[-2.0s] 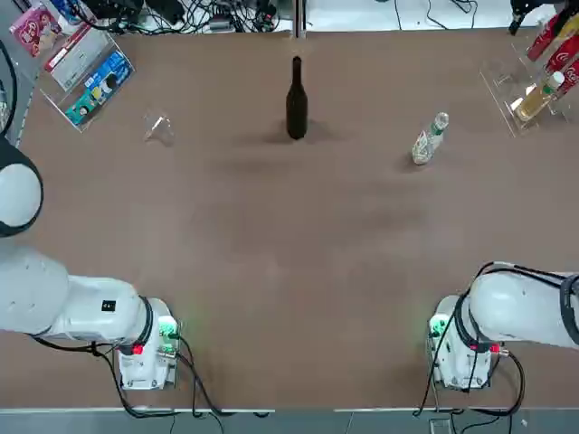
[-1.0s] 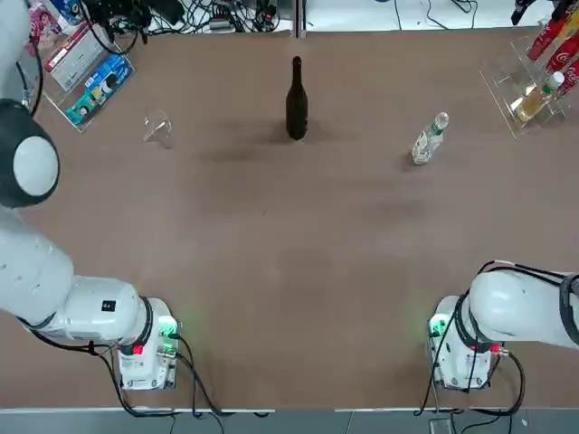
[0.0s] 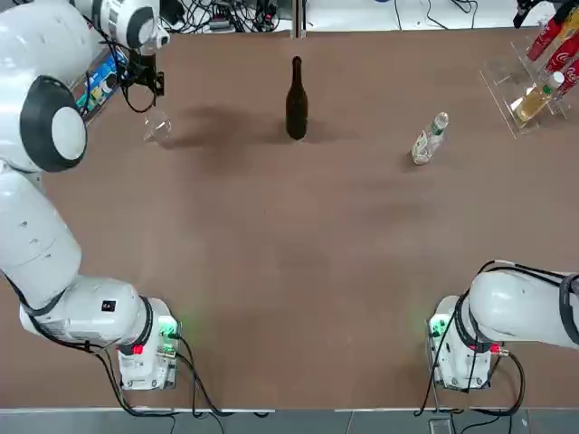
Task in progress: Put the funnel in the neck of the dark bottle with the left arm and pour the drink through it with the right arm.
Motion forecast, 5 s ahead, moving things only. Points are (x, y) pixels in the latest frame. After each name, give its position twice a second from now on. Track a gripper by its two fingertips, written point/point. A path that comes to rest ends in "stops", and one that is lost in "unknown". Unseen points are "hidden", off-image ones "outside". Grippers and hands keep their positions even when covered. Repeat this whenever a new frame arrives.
clear funnel: (158, 127) (158, 127) (158, 126) (158, 126) (163, 116) (176, 91) (189, 66) (213, 49) (251, 45) (284, 42) (299, 42)
left gripper: (132, 94)/(160, 98) (137, 103)/(162, 106) (141, 111)/(163, 112) (146, 113)/(160, 114) (153, 104)/(162, 104) (163, 78)/(171, 78) (172, 52)/(180, 51) (193, 36)/(201, 35) (231, 36)/(238, 33) (264, 36)/(272, 32) (280, 38)/(287, 33)
right gripper: (517, 26)/(557, 23) (517, 28)/(557, 24) (517, 30)/(557, 25) (517, 30)/(557, 26) (518, 32)/(558, 27) (519, 34)/(559, 30) (520, 37)/(560, 33) (525, 42)/(559, 41) (533, 52)/(553, 57) (537, 62)/(544, 73) (521, 68)/(518, 88)

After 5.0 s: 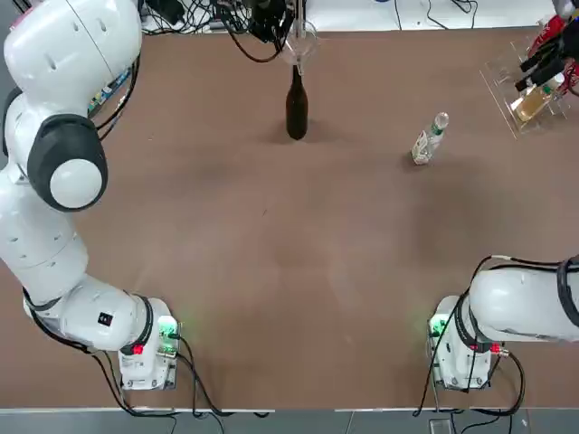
clear funnel: (299, 42) (294, 26) (295, 29) (296, 36) stops
left gripper: (280, 38)/(287, 33) (274, 24)/(282, 19) (274, 26)/(282, 20) (276, 31)/(283, 25) (274, 36)/(285, 26) (272, 40)/(286, 25) (270, 44)/(288, 25) (261, 38)/(289, 21) outside outside (230, 29)/(244, 7)
right gripper: (521, 68)/(518, 88) (491, 90)/(493, 113) (472, 103)/(476, 129) (455, 114)/(460, 142) (447, 119)/(452, 148) (442, 122)/(445, 152) (436, 125)/(438, 156) (429, 129)/(430, 156) (425, 134)/(425, 152) (425, 134)/(424, 148) (425, 130)/(424, 144)

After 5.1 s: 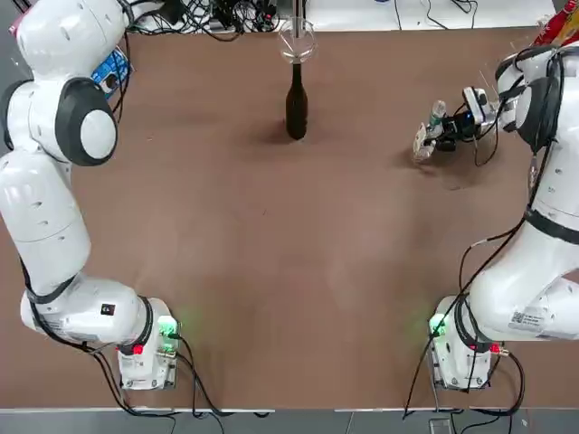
clear plastic drink bottle with green neck band: (428, 133) (435, 106) (435, 89) (425, 57) (408, 43) (388, 43) (367, 53) (353, 64) (352, 64) (345, 65) (338, 66)
left gripper: (230, 29)/(244, 7) outside (237, 20)/(248, 2) (261, 39)/(270, 13) (277, 61)/(283, 32) (287, 86)/(294, 54) (288, 87)/(295, 55) (290, 83)/(295, 56) (292, 79)/(295, 60) stops
right gripper: (425, 129)/(424, 143) (432, 103)/(430, 118) (430, 89)/(428, 102) (421, 59)/(419, 70) (404, 43)/(401, 53) (382, 40)/(379, 50) (361, 51)/(357, 61) (348, 62)/(343, 73) (347, 62)/(342, 73) (340, 63)/(335, 75) (332, 64)/(328, 76)

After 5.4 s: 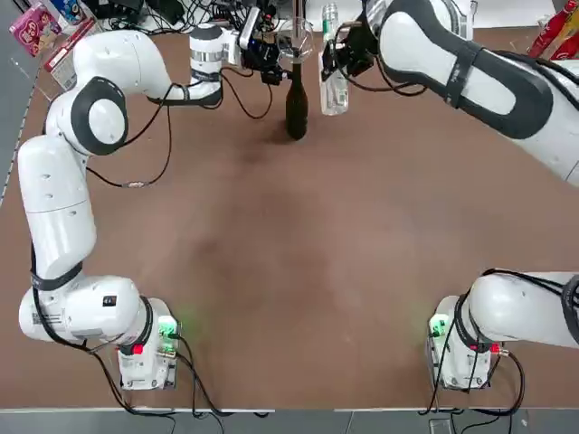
clear plastic drink bottle with green neck band: (333, 67) (324, 66) (315, 66) (307, 72) (299, 78) (297, 78) (295, 75) (294, 75) (293, 75) (293, 75) (293, 68)
right gripper: (327, 64)/(322, 77) (318, 62)/(314, 75) (310, 60)/(306, 73) (302, 63)/(298, 77) (295, 66)/(290, 81) (292, 65)/(288, 81) (291, 63)/(285, 78) (290, 62)/(284, 77) (289, 61)/(282, 77) (289, 61)/(281, 77) (288, 54)/(282, 69)

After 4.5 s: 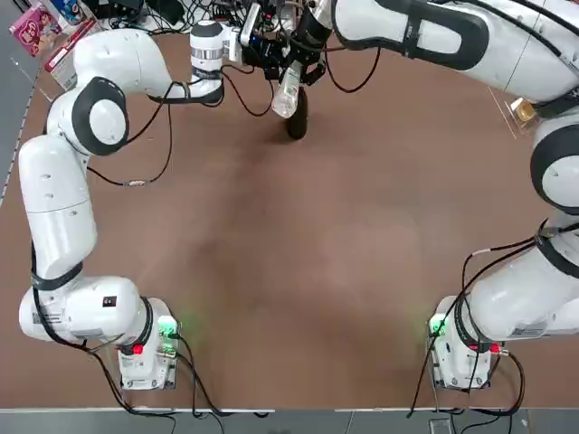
clear plastic drink bottle with green neck band: (293, 75) (293, 68) (297, 58) (316, 40) (353, 37) (395, 38) (430, 43) (440, 65) (438, 96) (432, 122) (423, 135)
left gripper: (294, 71)/(295, 61) (294, 71)/(295, 61) (294, 72)/(295, 60) (293, 73)/(296, 47) (259, 67)/(266, 38) (218, 59)/(228, 31) (179, 48)/(193, 23) (150, 27)/(169, 10) (147, 21)/(165, 5) (147, 20)/(165, 5) (122, 16)/(141, 4)
right gripper: (289, 61)/(281, 77) (288, 54)/(282, 69) (291, 47)/(286, 61) (310, 36)/(306, 48) (349, 35)/(345, 46) (391, 37)/(388, 48) (427, 43)/(424, 54) (436, 64)/(435, 78) (434, 95)/(433, 109) (427, 119)/(425, 134) (421, 130)/(419, 144)

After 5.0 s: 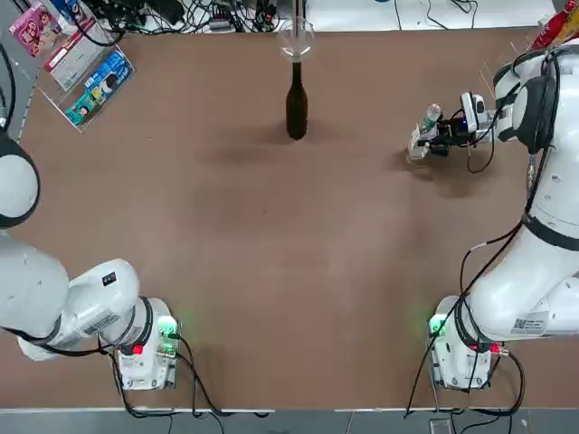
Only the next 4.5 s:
right gripper: (421, 130)/(419, 144) (422, 135)/(421, 148) (423, 136)/(421, 151) (423, 136)/(421, 154) (430, 134)/(431, 154) (439, 132)/(443, 154) (455, 122)/(460, 144) (484, 100)/(488, 115) (491, 79)/(500, 76) (490, 42)/(517, 44)

